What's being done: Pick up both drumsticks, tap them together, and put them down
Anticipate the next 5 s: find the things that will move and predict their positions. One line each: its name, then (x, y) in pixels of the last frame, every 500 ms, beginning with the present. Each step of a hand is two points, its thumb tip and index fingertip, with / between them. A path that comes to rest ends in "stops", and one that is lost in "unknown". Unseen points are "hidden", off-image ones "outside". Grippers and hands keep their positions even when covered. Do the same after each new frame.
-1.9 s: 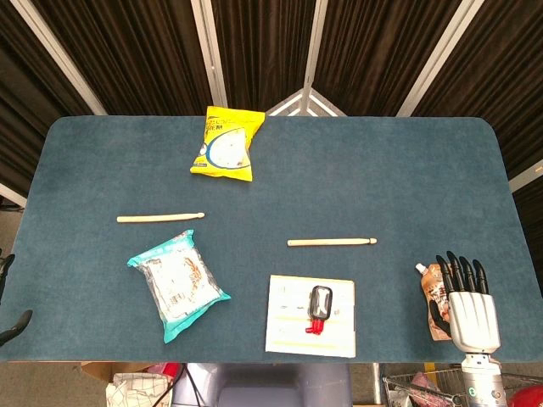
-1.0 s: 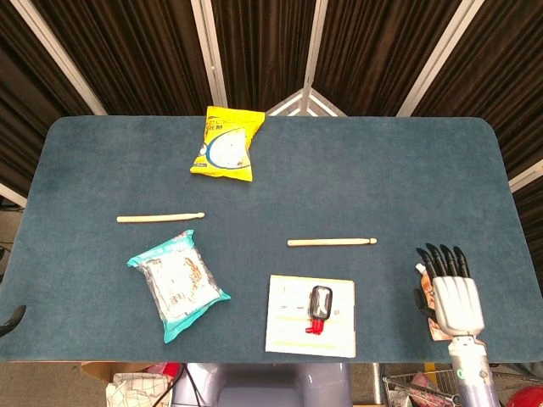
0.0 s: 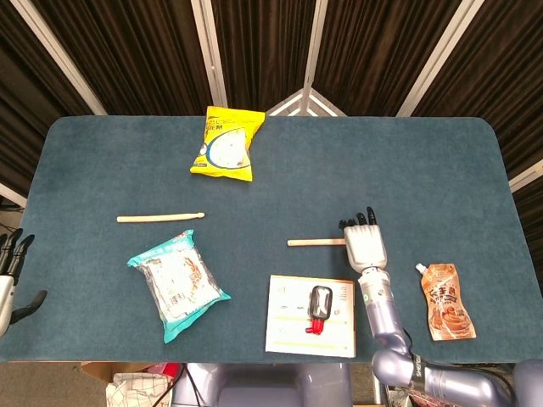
wooden drumstick: (332, 242) (332, 242) (332, 243) (332, 244) (330, 245) (327, 245) (321, 240) (321, 225) (321, 212) (329, 202) (343, 198)
left robot hand: (45, 292)/(33, 236) (47, 292)/(35, 235) (48, 291)/(38, 235) (49, 292)/(40, 236) (51, 292)/(42, 237) (50, 291)/(40, 236) (46, 288)/(35, 233) (37, 269)/(25, 215) (61, 245)/(55, 198) (94, 225)/(94, 189) (120, 219)/(121, 194)
right robot hand: (350, 253)/(341, 225) (346, 250)/(340, 228) (340, 248)/(333, 230) (339, 249)/(333, 232) (336, 250)/(330, 233) (332, 249)/(327, 233) (328, 246)/(323, 231) (328, 232)/(326, 217) (326, 220)/(326, 206) (333, 210)/(333, 196) (345, 205)/(346, 191)

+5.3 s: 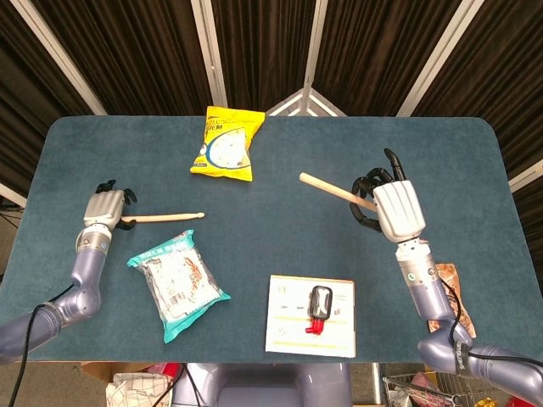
wooden drumstick: (351, 198) (355, 197) (358, 197) (360, 197) (362, 197) (361, 197) (363, 197) (364, 197) (363, 196) (360, 195) (344, 185)
wooden drumstick: (160, 218) (160, 218) (161, 220) (162, 221) (161, 220) (161, 220) (159, 219) (158, 215) (158, 211) (169, 199) (185, 194)
left robot hand: (134, 222)/(136, 201) (148, 226)/(150, 209) (149, 229)/(151, 215) (151, 231)/(153, 218) (149, 231)/(151, 218) (149, 231)/(151, 219) (147, 230)/(148, 218) (146, 227)/(148, 215) (146, 223)/(148, 211) (154, 209)/(155, 197) (170, 204)/(169, 193)
right robot hand: (353, 204)/(355, 191) (355, 204)/(358, 191) (359, 203)/(361, 191) (361, 203)/(362, 191) (362, 203)/(365, 191) (362, 203)/(364, 191) (363, 203)/(366, 191) (364, 203)/(367, 191) (363, 203)/(365, 190) (360, 201)/(363, 189) (345, 192)/(347, 180)

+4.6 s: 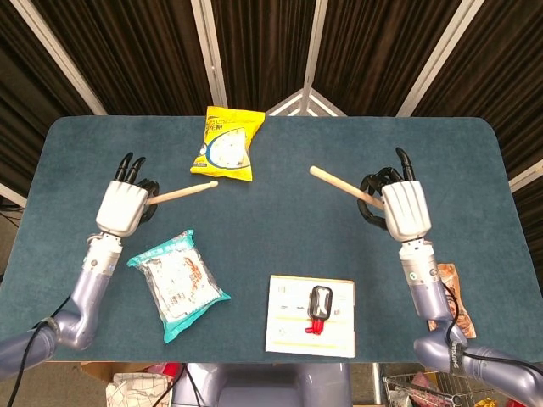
wooden drumstick: (360, 194) (339, 183) (317, 172) (288, 171) (266, 181) (259, 182) (288, 180) (319, 184) (325, 202) (313, 211) (314, 210)
wooden drumstick: (171, 196) (188, 194) (206, 191) (226, 189) (232, 187) (232, 192) (209, 202) (172, 209) (126, 206) (134, 210) (149, 216)
left robot hand: (155, 205)/(156, 193) (174, 204)/(173, 192) (192, 203)/(190, 191) (210, 200)/(208, 187) (216, 200)/(214, 187) (221, 203)/(219, 191) (197, 211)/(195, 200) (158, 218)/(157, 206) (112, 216)/(112, 205) (118, 217)/(121, 204) (129, 217)/(138, 196)
right robot hand: (360, 201)/(362, 188) (341, 190)/(343, 177) (320, 180)/(323, 167) (293, 179)/(294, 165) (276, 189)/(276, 175) (270, 190)/(270, 175) (295, 187)/(296, 173) (322, 190)/(322, 177) (326, 208)/(326, 195) (314, 216)/(314, 203) (314, 216)/(314, 203)

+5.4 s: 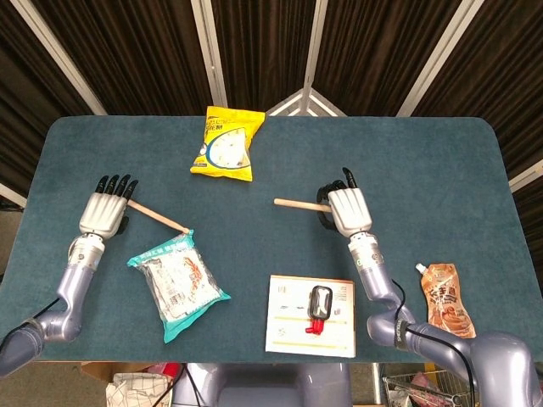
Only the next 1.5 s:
wooden drumstick: (320, 208) (324, 197) (326, 187) (326, 187)
left robot hand: (127, 218)/(137, 181) (98, 239)/(97, 187) (49, 280)/(35, 222) (15, 317)/(0, 257)
right robot hand: (320, 213)/(320, 200) (344, 229)/(346, 179) (373, 250)/(387, 194) (400, 286)/(412, 229)

